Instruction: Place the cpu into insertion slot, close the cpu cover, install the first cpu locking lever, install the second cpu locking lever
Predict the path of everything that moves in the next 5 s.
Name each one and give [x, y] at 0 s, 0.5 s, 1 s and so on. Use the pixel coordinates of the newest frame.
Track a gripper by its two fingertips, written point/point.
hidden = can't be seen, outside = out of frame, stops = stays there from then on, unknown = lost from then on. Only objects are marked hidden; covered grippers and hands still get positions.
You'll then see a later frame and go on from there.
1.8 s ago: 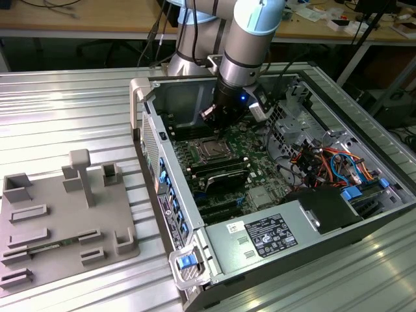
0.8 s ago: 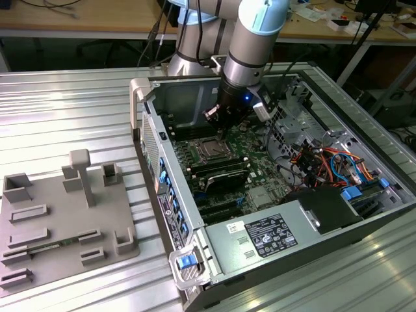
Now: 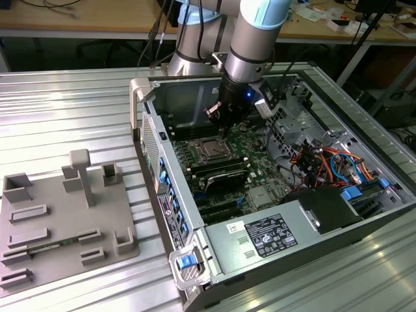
gripper: [224, 132]/[224, 132] [226, 133]/[226, 133] [228, 136]/[228, 136] [231, 141]/[230, 141] [234, 148]/[234, 148] [235, 149]/[235, 149] [233, 149]/[233, 149] [233, 149]/[233, 149] [233, 149]/[233, 149] [231, 150]/[231, 150] [228, 151]/[228, 151]

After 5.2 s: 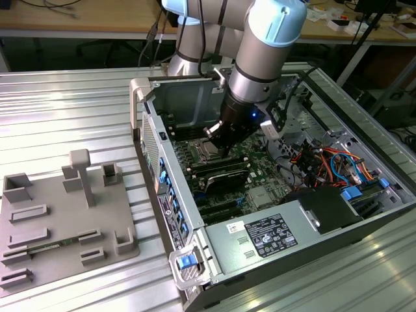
gripper: [225, 151]/[225, 151] [221, 152]/[221, 152] [218, 154]/[217, 154] [216, 155]/[216, 155] [213, 157]/[213, 157] [211, 158]/[211, 158] [209, 158]/[209, 158] stops

